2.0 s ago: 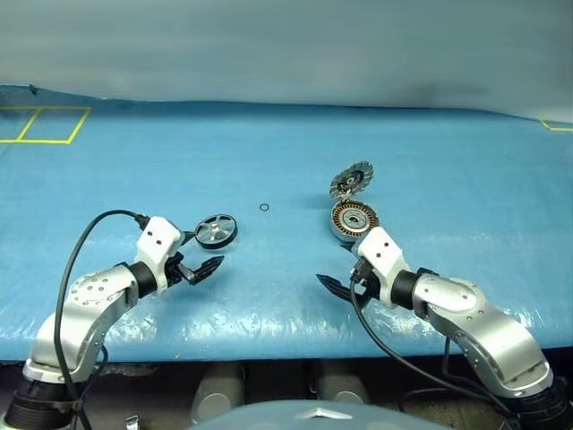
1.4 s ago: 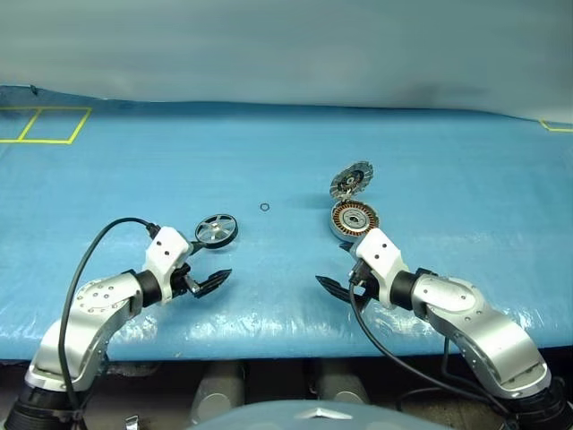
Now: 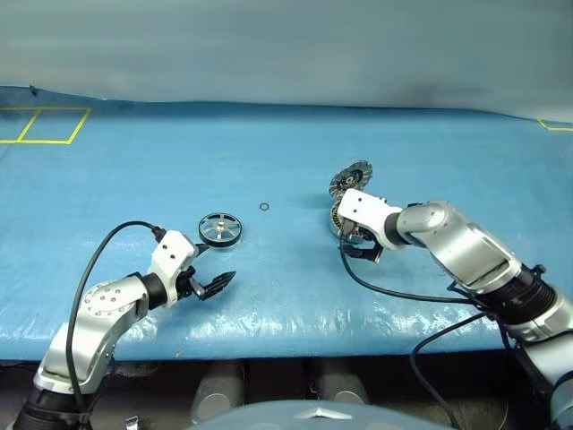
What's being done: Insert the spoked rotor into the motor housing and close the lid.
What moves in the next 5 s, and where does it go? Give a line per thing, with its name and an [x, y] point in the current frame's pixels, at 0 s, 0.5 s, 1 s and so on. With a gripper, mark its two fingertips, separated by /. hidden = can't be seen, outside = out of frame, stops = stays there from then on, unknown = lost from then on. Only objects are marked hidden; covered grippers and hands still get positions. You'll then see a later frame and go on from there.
motor housing with copper coils: [354, 220] [353, 219] [333, 227] [287, 251] [285, 251] [281, 255] [286, 255] stops
round finned motor lid: [351, 180] [350, 180] [340, 190] [294, 213] [291, 214] [280, 213] [287, 212] stops
small black ring washer: [264, 207] [264, 207] [259, 207] [252, 208] [252, 208] [252, 208] [258, 207] stops
left gripper: [236, 271]/[211, 245] [235, 271]/[210, 245] [235, 273]/[210, 247] [238, 278]/[213, 254] [238, 277]/[213, 254] [240, 277]/[214, 254] [241, 275]/[216, 250] [235, 233]/[212, 206] [244, 196]/[224, 170] [261, 202]/[244, 180] [263, 207]/[249, 188]
right gripper: [340, 247]/[354, 221] [345, 241]/[352, 227] [325, 246]/[332, 232] [283, 271]/[288, 255] [279, 271]/[286, 255] [261, 287]/[279, 252] [281, 271]/[301, 231] [294, 272]/[317, 238] [304, 274]/[328, 244] [306, 273]/[333, 247] [306, 272]/[335, 247]

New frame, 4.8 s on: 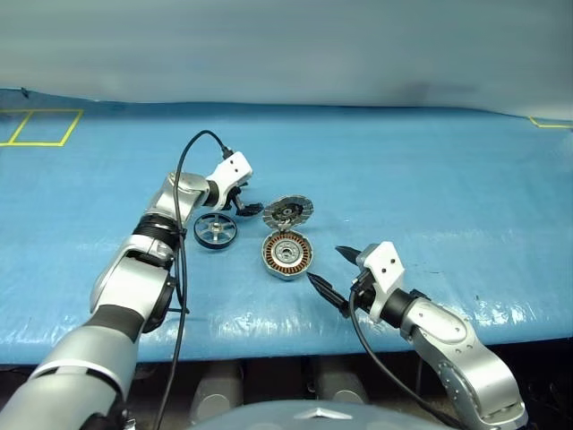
small black ring washer: [258, 206] [257, 206] [257, 205] [253, 204] [231, 196] [251, 224] [284, 245] [291, 246] stops
left gripper: [263, 207]/[248, 185] [262, 208]/[250, 192] [260, 208]/[253, 198] [255, 207]/[250, 200] [234, 201]/[229, 190] [254, 230]/[249, 218] [287, 251]/[283, 239] [294, 249]/[290, 240] [290, 250]/[287, 242] [289, 253]/[286, 242] [291, 255]/[288, 243]

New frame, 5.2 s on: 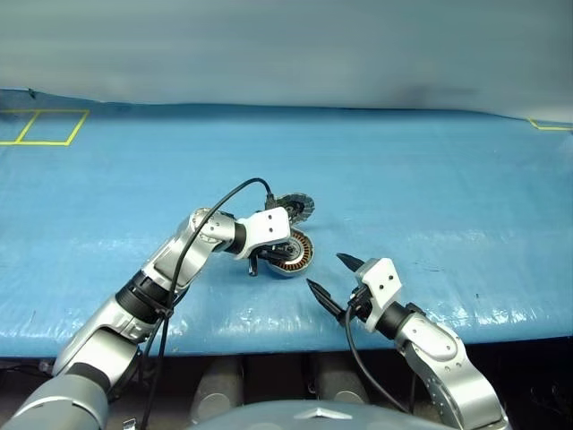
left gripper: [293, 256]/[289, 243] [298, 261]/[291, 240] [303, 265]/[293, 236] [296, 253]/[294, 242] [291, 244]/[289, 239] [293, 246]/[291, 242] [295, 254]/[294, 248] [294, 248]/[293, 243] [286, 241]/[285, 236] [285, 243]/[283, 238] [283, 245]/[281, 240]

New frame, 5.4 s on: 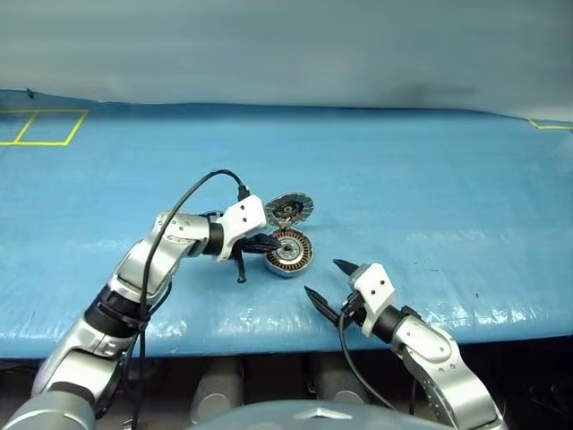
spoked rotor: [218, 228] [218, 228] [218, 228] [217, 228] [217, 228] [216, 228] [213, 229] [215, 231] [227, 236] [239, 241] [266, 244]
left gripper: [282, 246]/[279, 241] [246, 237]/[244, 232] [210, 225]/[208, 220] [214, 223]/[208, 208] [213, 231]/[209, 208] [212, 235]/[211, 211] [208, 238]/[208, 216] [210, 239]/[210, 222] [222, 245]/[221, 229] [233, 251]/[232, 235] [258, 253]/[257, 237]

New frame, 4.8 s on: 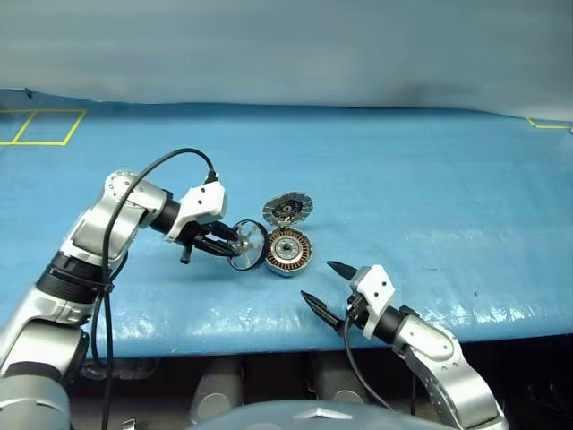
spoked rotor: [246, 245] [286, 244] [288, 244] [284, 246] [281, 246] [281, 247] [285, 249] stops
left gripper: [240, 254]/[239, 238] [278, 251]/[277, 235] [280, 251]/[280, 235] [276, 253]/[276, 236] [274, 253]/[275, 236] [272, 254]/[274, 237] [273, 259]/[280, 238] [278, 257]/[286, 235] [267, 253]/[270, 240] [248, 252]/[247, 249] [243, 254]/[241, 251]
right gripper: [300, 290]/[327, 262] [300, 288]/[327, 260] [298, 287]/[325, 261] [297, 285]/[324, 259] [297, 286]/[325, 260] [297, 285]/[326, 260] [297, 284]/[326, 260] [299, 284]/[327, 259] [304, 263]/[321, 248] [297, 244]/[303, 239] [279, 245]/[283, 241]

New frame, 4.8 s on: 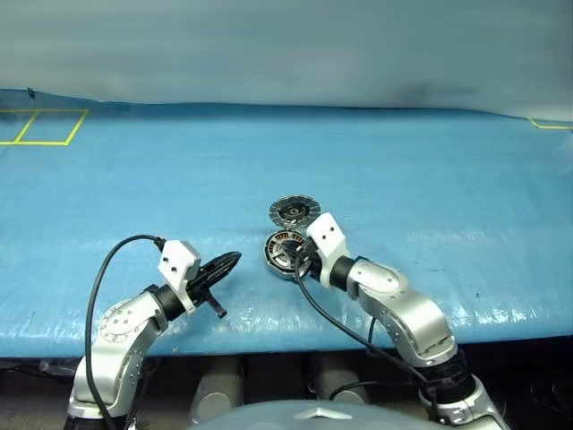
left gripper: [241, 255]/[239, 253] [245, 251]/[244, 248] [249, 252]/[247, 250] [251, 253]/[249, 250] [252, 254]/[251, 251] [254, 254]/[252, 251] [255, 254]/[253, 252] [255, 255]/[253, 253] stops
right gripper: [282, 245]/[286, 242] [274, 244]/[278, 240] [279, 252]/[283, 248] [276, 257]/[280, 254] [273, 262]/[277, 258] [276, 255]/[280, 252] [279, 249]/[283, 246] [281, 250]/[286, 246] [274, 257]/[278, 253] [276, 252]/[280, 248] [275, 239]/[278, 236]

